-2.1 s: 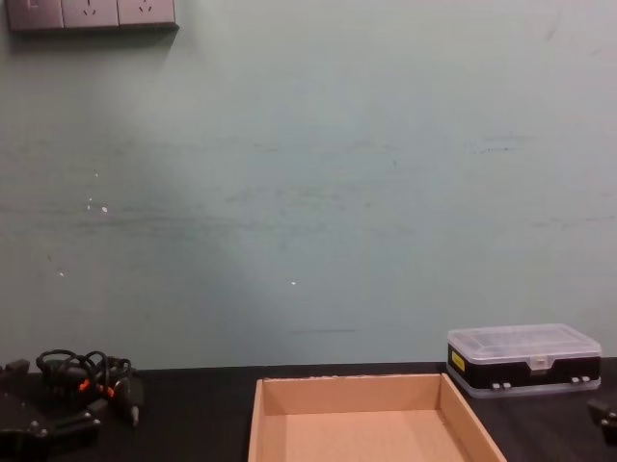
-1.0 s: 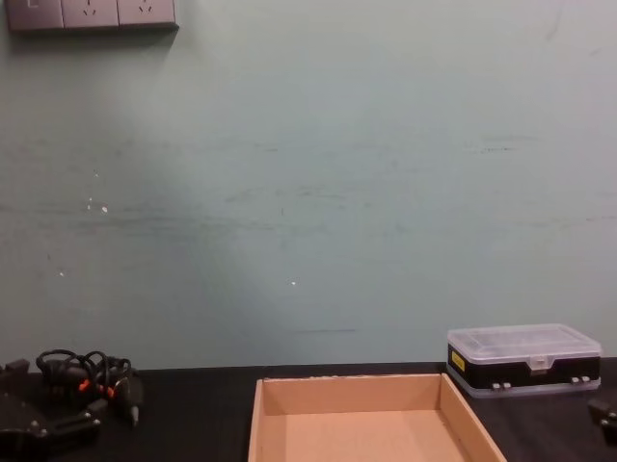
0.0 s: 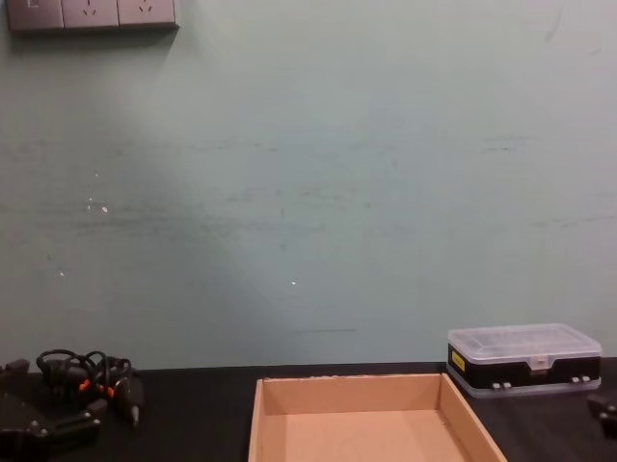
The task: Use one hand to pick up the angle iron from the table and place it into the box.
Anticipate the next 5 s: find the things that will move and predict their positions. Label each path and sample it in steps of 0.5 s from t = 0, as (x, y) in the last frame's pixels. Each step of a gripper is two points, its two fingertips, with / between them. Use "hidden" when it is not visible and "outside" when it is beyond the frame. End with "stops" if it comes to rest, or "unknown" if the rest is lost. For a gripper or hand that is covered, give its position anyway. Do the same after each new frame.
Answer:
robot's right gripper: (596, 405)/outside (583, 369)/outside (542, 420)/(577, 361) outside/(499, 457) outside outside outside outside outside (472, 440)/(475, 435) (458, 336)/(462, 332)

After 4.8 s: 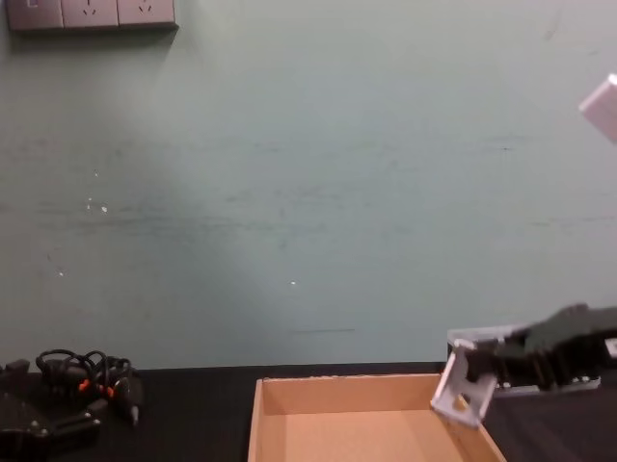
silver angle bracket: (465, 384) (438, 367) (413, 359) (409, 402) (410, 424) stops
robot's right gripper: (473, 357)/(477, 353) (437, 336)/(441, 332) (416, 342)/(420, 339) (408, 387)/(411, 384) (401, 391)/(414, 377) (407, 371)/(440, 340) (429, 398)/(464, 347) outside/(480, 406) outside outside outside

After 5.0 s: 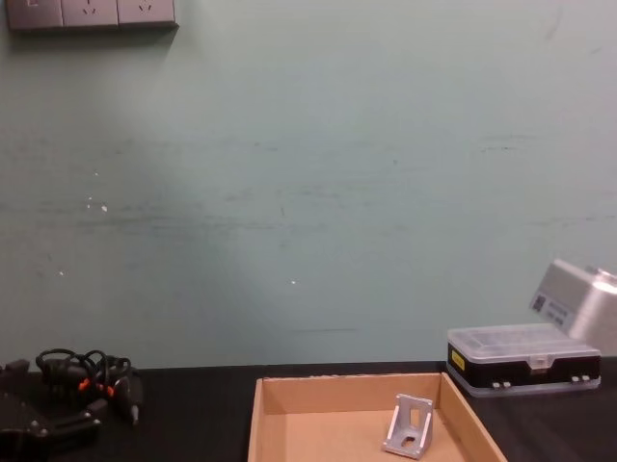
silver angle bracket: hidden hidden hidden hidden (487, 419) (470, 410) (442, 396) (426, 421) (414, 455) (416, 458) (417, 460)
robot's right gripper: outside outside outside outside outside (466, 353)/(470, 347) (429, 375)/(434, 370) (417, 417)/(422, 412) (415, 430)/(426, 419) (415, 400)/(448, 370) (400, 373)/(445, 331)

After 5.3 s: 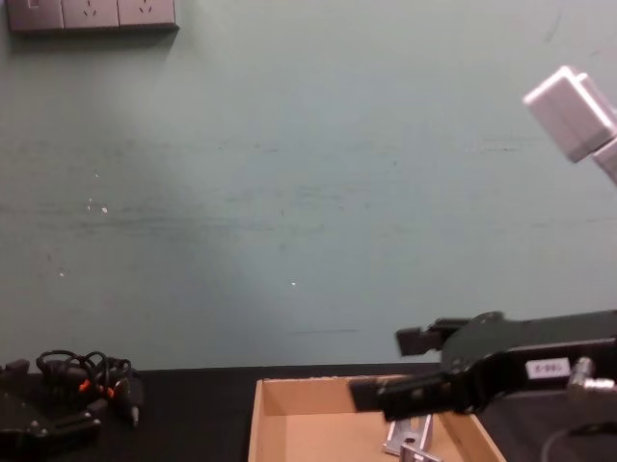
silver angle bracket: hidden hidden hidden hidden hidden hidden hidden (318, 452) (337, 413) (360, 364) (335, 422)
robot's right gripper: (354, 400)/(397, 347) outside/(320, 413) outside outside outside outside outside outside (376, 346)/(382, 341) (367, 347)/(372, 342) (341, 402)/(346, 397)

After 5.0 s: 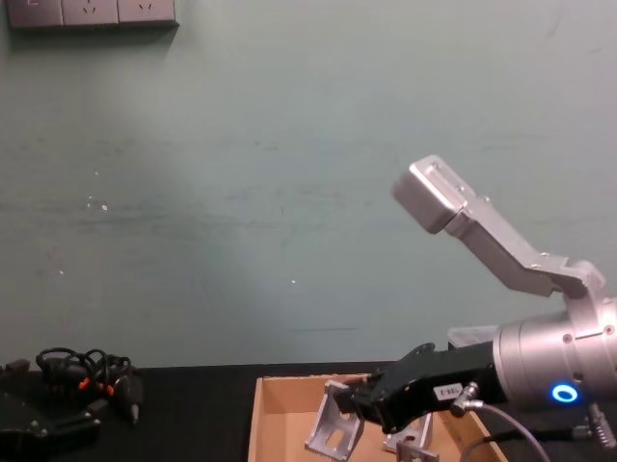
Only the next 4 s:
silver angle bracket: (335, 422) (334, 450) (337, 460) stops
robot's right gripper: (341, 402)/(346, 397) (335, 432)/(340, 427) (329, 444)/(346, 423) (331, 400)/(372, 359) (395, 355)/(452, 311) (488, 369)/(554, 326) (512, 378)/(580, 336) (508, 378)/(576, 336) (507, 378)/(574, 335)

